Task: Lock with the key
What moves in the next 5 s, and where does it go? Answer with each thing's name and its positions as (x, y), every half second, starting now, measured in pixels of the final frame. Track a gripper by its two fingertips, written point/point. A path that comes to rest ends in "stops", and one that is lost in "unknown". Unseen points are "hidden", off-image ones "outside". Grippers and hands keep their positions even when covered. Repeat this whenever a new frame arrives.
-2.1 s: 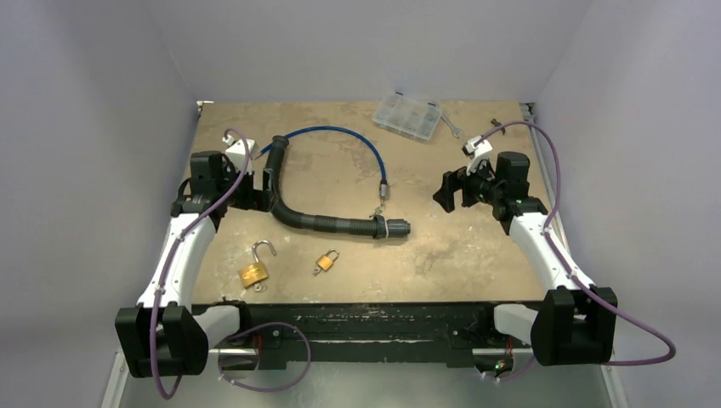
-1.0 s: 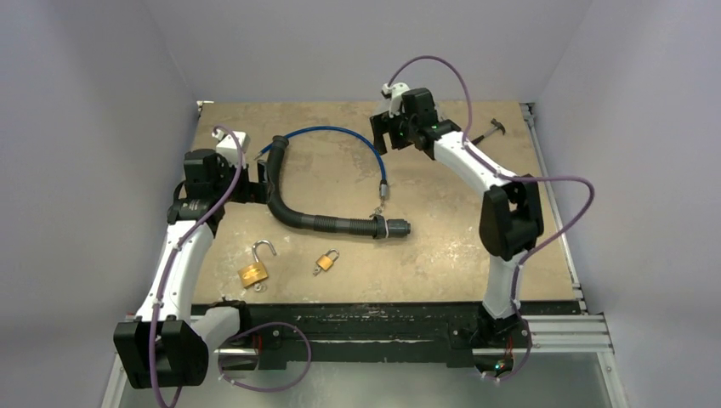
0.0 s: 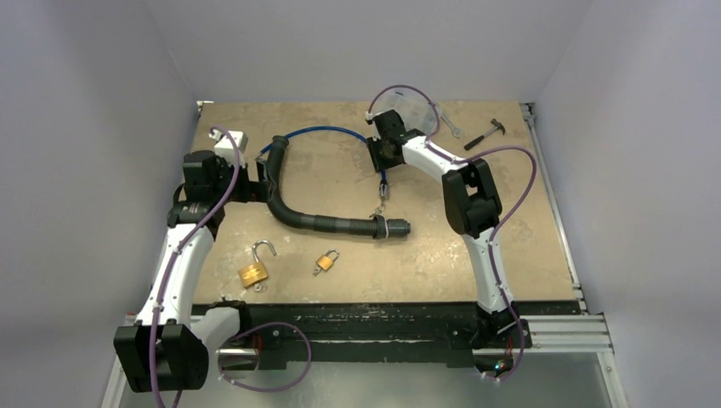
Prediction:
blue cable lock: (332, 156) (337, 152) (386, 94) (399, 78) (390, 93) (365, 129) (367, 139) (353, 159) (363, 168) (364, 167) (368, 163)
small keys on ring: (379, 210) (389, 203) (424, 151) (442, 129) (445, 136) (426, 163) (428, 172) (392, 195) (417, 220) (415, 222) (420, 201)
robot's left gripper: (240, 180)/(274, 184) (244, 178)/(277, 181) (240, 172)/(273, 172) (258, 141)/(287, 157) (289, 103)/(313, 127) (316, 97)/(340, 122) (336, 117)/(340, 122) (339, 130)/(341, 134) (346, 134)/(347, 138) (347, 133)/(349, 137) (340, 122)/(350, 139)
robot's right gripper: (378, 169)/(387, 166) (391, 157)/(392, 157) (433, 95)/(434, 95) (451, 58)/(453, 58) (438, 60)/(440, 59) (407, 100)/(408, 99) (406, 108)/(407, 107) (400, 150)/(419, 121) (400, 189)/(406, 168) (402, 177)/(403, 174) (408, 157)/(410, 155)

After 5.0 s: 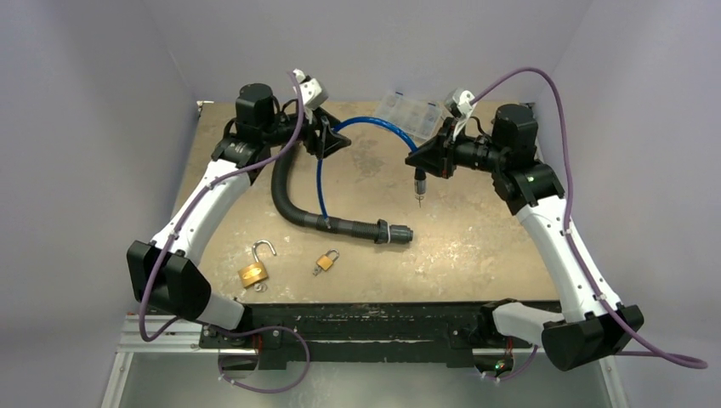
blue cable lock: (368, 162) (386, 119) (373, 115) (374, 113) (370, 113) (365, 105) (357, 92) (359, 90) (358, 92) (357, 96) (360, 107)
small keys on ring: (420, 200) (416, 177) (409, 170) (406, 173) (406, 172) (395, 170) (371, 168) (363, 167) (360, 168) (357, 170) (366, 177)
robot's left gripper: (339, 122)/(349, 140) (309, 140)/(328, 157) (323, 142)/(340, 157) (316, 139)/(333, 148) (330, 143)/(342, 151) (336, 137)/(339, 137) (334, 111)/(336, 110) (343, 108)/(344, 106) (344, 112)/(345, 110) (344, 114)/(345, 113) (350, 125)/(353, 123)
robot's right gripper: (409, 156)/(410, 153) (412, 125)/(414, 123) (408, 115)/(410, 113) (405, 115)/(407, 113) (404, 114)/(406, 112) (398, 114)/(400, 113) (388, 114)/(389, 114) (384, 117)/(385, 117) (381, 117)/(382, 117) (378, 121)/(378, 121) (376, 131)/(377, 132)

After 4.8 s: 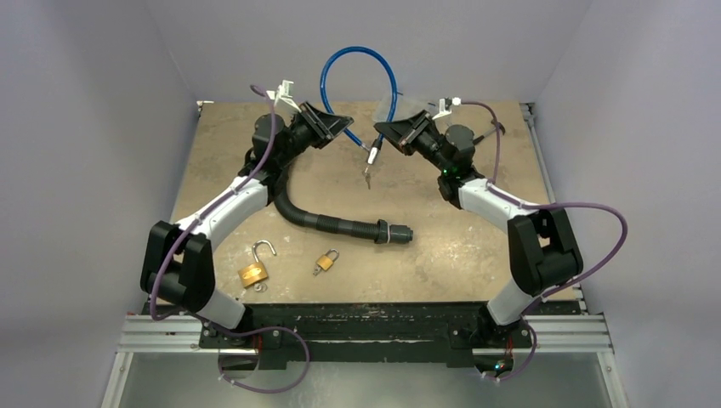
blue cable lock: (359, 103) (363, 117) (369, 117) (375, 109) (381, 101) (386, 97) stops
small keys on ring: (367, 176) (363, 179) (373, 175) (375, 171) (376, 168) (380, 167) stops
robot's left gripper: (349, 121)/(352, 119) (349, 130)/(352, 128) (359, 132)/(362, 130) (365, 138)/(369, 136) (348, 128)/(359, 132) (356, 143)/(363, 156) (356, 131)/(369, 146) (340, 139)/(355, 164) (367, 148)/(378, 168) (378, 149)/(386, 163) (386, 154)/(387, 156)
robot's right gripper: (376, 125)/(377, 127) (379, 138)/(380, 140) (386, 135)/(387, 138) (389, 128)/(389, 131) (406, 115)/(406, 117) stops

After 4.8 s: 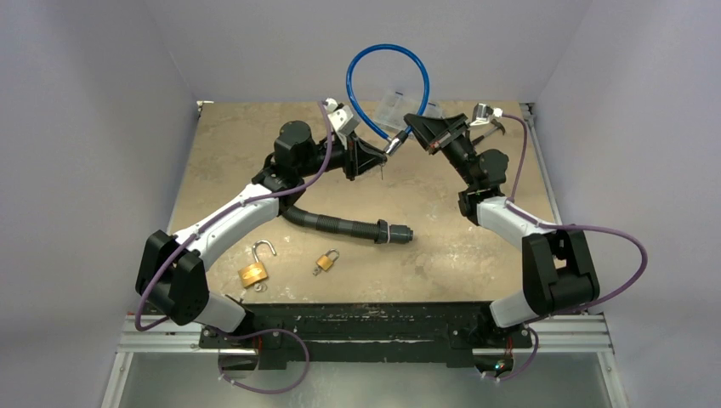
blue cable lock: (389, 98) (385, 94) (378, 95) (373, 93) (387, 75) (405, 63) (380, 100) (355, 136) (351, 143) (348, 149) (364, 150)
small keys on ring: (383, 166) (385, 170) (384, 176) (383, 181) (384, 192) (371, 198) (343, 171) (327, 153) (330, 150) (334, 148) (359, 143)
robot's left gripper: (384, 154)/(386, 156) (388, 157)/(388, 158) (386, 166)/(386, 168) (384, 170)/(385, 171) (384, 201)/(384, 203) (378, 198)/(378, 200) (331, 152)/(332, 154) (325, 144)/(326, 145) (323, 144)/(325, 145) (329, 144)/(331, 144) (359, 138)/(361, 139)
robot's right gripper: (407, 115)/(406, 117) (408, 114)/(407, 114) (405, 118)/(403, 118) (402, 117)/(400, 117) (427, 84)/(426, 84) (432, 88)/(431, 87) (400, 113)/(400, 114) (372, 142)/(373, 143) (361, 153)/(362, 154) (354, 143)/(365, 154) (379, 115)/(397, 126)

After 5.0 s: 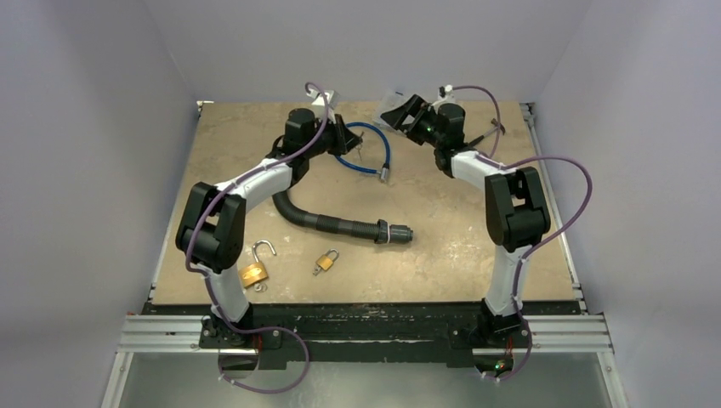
blue cable lock: (365, 151) (363, 151) (354, 147) (345, 143) stops
small keys on ring: (360, 143) (348, 141) (346, 140) (346, 140) (360, 130) (374, 146) (380, 155) stops
robot's left gripper: (358, 138)/(360, 138) (346, 135)/(348, 135) (346, 135)/(348, 135) (344, 135)/(346, 135) (355, 124)/(357, 125) (378, 143)/(380, 143) (376, 146)/(381, 148) (364, 131)/(387, 143) (353, 153)/(374, 179) (427, 218)/(433, 253) (423, 224)/(420, 247)
robot's right gripper: (382, 117)/(399, 128) (388, 156)/(405, 159) (382, 171)/(396, 170) (356, 157)/(367, 157) (382, 131)/(401, 132) (416, 140)/(434, 138) (414, 147)/(432, 144) (416, 149)/(435, 142) (432, 178)/(455, 162) (480, 175)/(508, 171) (494, 173)/(522, 171)

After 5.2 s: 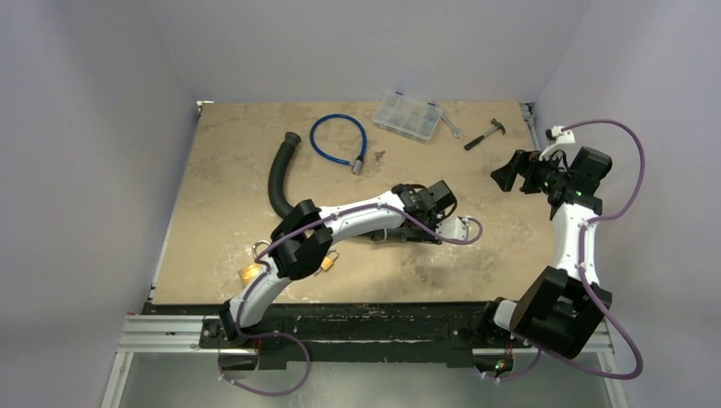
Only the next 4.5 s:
black corrugated hose: (324, 204) (272, 188) (241, 178) stops
small brass padlock: (327, 261) (327, 261) (327, 261) (327, 261) (327, 261) (327, 261) (327, 261) (336, 246) (364, 200) (373, 169)
robot's left gripper: (413, 224)/(412, 237) (357, 204)/(356, 214) (327, 181)/(330, 202) (302, 202)/(318, 232) (280, 227)/(291, 258) (321, 242)/(331, 270) (320, 249)/(330, 272) (329, 256)/(333, 267) (365, 210)/(373, 217) (366, 164)/(376, 163)
robot's right gripper: (493, 173)/(520, 171) (491, 174)/(518, 172) (488, 176)/(513, 173) (487, 175)/(513, 170) (485, 177)/(510, 173) (486, 176)/(510, 172) (485, 177)/(510, 173) (485, 177)/(510, 173) (467, 170)/(491, 163) (397, 180)/(413, 167)

